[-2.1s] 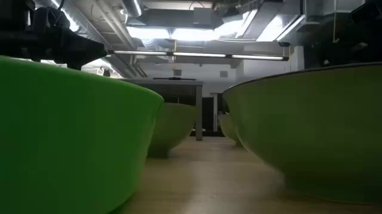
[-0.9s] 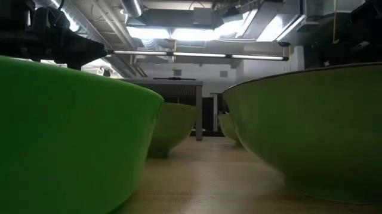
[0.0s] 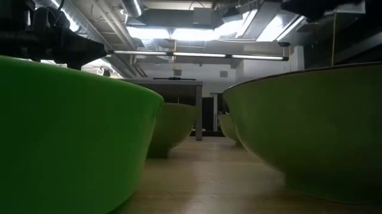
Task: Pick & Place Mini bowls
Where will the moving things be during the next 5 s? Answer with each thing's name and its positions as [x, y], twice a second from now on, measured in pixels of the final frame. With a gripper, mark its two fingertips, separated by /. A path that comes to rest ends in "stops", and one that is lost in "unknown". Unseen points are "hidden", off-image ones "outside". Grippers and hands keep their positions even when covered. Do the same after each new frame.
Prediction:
robot's right gripper: [274, 4]/[271, 12] outside [220, 17]/[228, 28] [231, 43]/[240, 42] [253, 69]/[263, 67] [265, 88]/[275, 85] [266, 100]/[275, 94] [277, 118]/[287, 112] [277, 132]/[287, 126] [278, 135]/[284, 130] [273, 135]/[274, 135]

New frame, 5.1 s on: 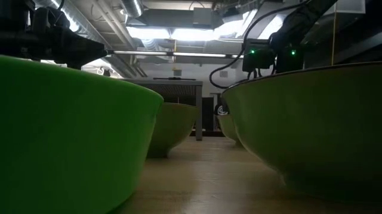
bright green plastic bowl: hidden hidden hidden hidden [187, 49] [185, 54] [182, 64] [180, 72] stops
robot's right gripper: [272, 136]/[272, 135] [246, 118]/[246, 118] [230, 90]/[230, 90] [215, 65]/[215, 65] [194, 57]/[194, 56] [177, 60]/[177, 59] [179, 73]/[179, 73] [179, 75]/[179, 75] [178, 75]/[179, 74] [180, 54]/[182, 54] [193, 39]/[195, 42]

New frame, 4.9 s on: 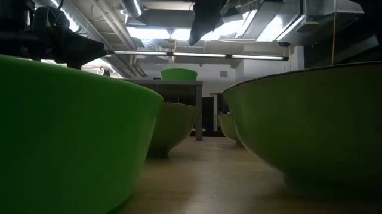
olive green ceramic bowl: [245, 130] [245, 130] [245, 130] [245, 130] [245, 130] [245, 130] [245, 130] [239, 118] [226, 96] [201, 64] [177, 32]
robot's right gripper: [190, 43]/[191, 45] [203, 20]/[203, 27] [223, 1]/[225, 13] [258, 63]/[258, 64] [251, 93]/[250, 89] [245, 119]/[243, 111] [242, 133]/[242, 126] [240, 126]/[241, 126] [203, 73]/[203, 74] outside outside

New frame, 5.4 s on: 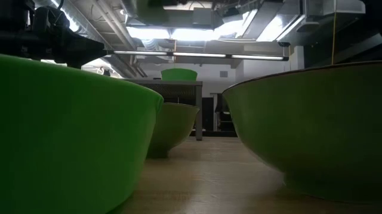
olive green ceramic bowl: [158, 7] [150, 19] [137, 38] [131, 61] [132, 67] [132, 67] [130, 69] stops
robot's right gripper: [149, 7]/[149, 7] [148, 24]/[148, 24] [137, 41]/[137, 41] [134, 62]/[134, 62] [135, 68]/[135, 67] [136, 68]/[136, 67] [138, 70]/[138, 66] [138, 57]/[139, 53] [146, 40]/[147, 39] [164, 33]/[166, 34] [204, 26]/[205, 28]

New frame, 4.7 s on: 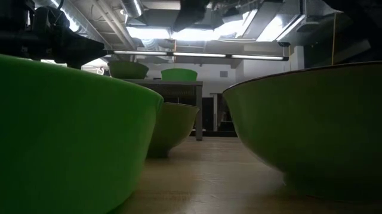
bright green plastic bowl: hidden hidden hidden hidden hidden hidden hidden hidden hidden [228, 75] [220, 56]
robot's right gripper: [176, 30]/[178, 31] [222, 21]/[223, 25] [251, 20]/[251, 25] [305, 50]/[311, 55] [305, 104]/[312, 107] [299, 133]/[305, 133] [295, 137]/[296, 137] [287, 132]/[288, 132] [255, 111]/[256, 111] [229, 81]/[229, 82] [214, 49]/[214, 49]

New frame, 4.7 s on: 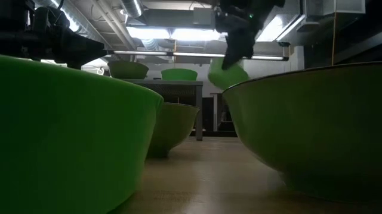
bright green plastic bowl: [228, 75] [215, 43] [201, 44] [186, 44] [178, 48] [181, 56] [184, 65] [186, 70] stops
robot's right gripper: [221, 68]/[221, 69] [210, 39]/[211, 39] [196, 23]/[196, 23] [184, 36]/[184, 36] [184, 57]/[184, 57] [184, 65]/[184, 65] [187, 68]/[187, 66] [186, 68]/[186, 65] [179, 59]/[180, 57] [173, 51]/[174, 51] [169, 39]/[171, 39]

